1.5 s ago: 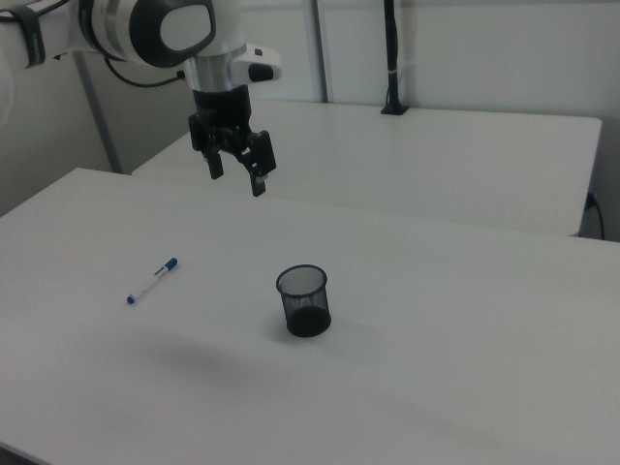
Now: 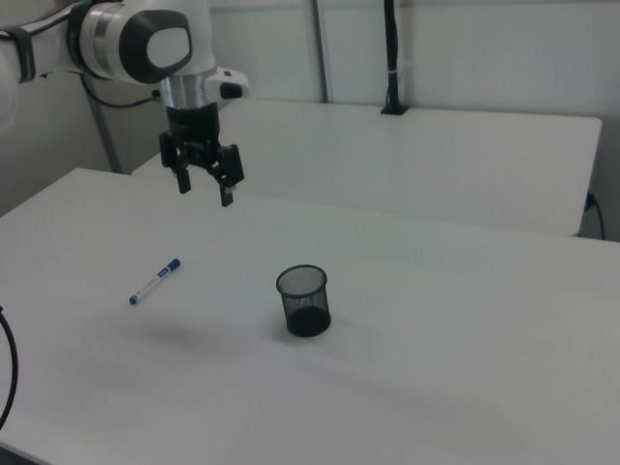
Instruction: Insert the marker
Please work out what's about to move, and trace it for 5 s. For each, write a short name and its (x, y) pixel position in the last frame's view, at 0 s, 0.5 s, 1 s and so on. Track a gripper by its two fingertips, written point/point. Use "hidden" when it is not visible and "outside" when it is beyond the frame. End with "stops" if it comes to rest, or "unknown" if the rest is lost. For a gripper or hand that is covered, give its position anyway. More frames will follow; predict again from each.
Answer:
blue and white marker: (155, 282) (155, 282) (155, 282) (155, 282) (158, 282) (175, 264) (211, 222) (243, 211) (272, 231) (300, 251) (309, 260)
gripper: (228, 204)/(189, 192) (190, 229)/(154, 221) (177, 265)/(147, 260) (178, 278)/(159, 275) (173, 276)/(166, 275) (172, 263)/(166, 262) (208, 200)/(202, 198) (280, 197)/(273, 195) (324, 216)/(317, 213) (327, 234)/(320, 231) (324, 246)/(318, 244)

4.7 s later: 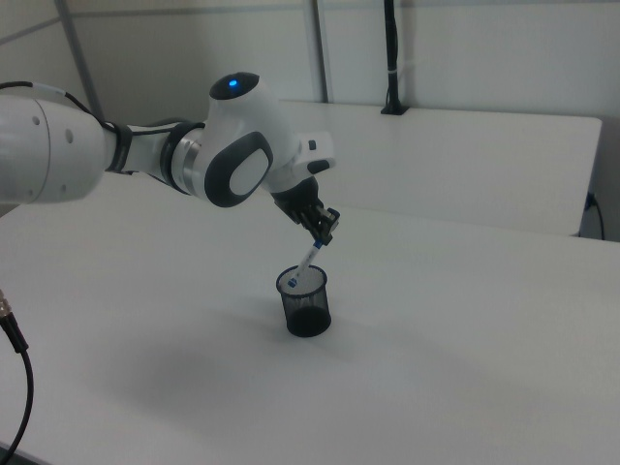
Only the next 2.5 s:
blue and white marker: (309, 257) (310, 262) (310, 268) (308, 280) (307, 291) (307, 292)
gripper: (328, 241)/(321, 238) (325, 247)/(319, 244) (327, 250)/(321, 248) (333, 253)/(314, 246) (335, 251)/(299, 237) (282, 221)/(244, 208)

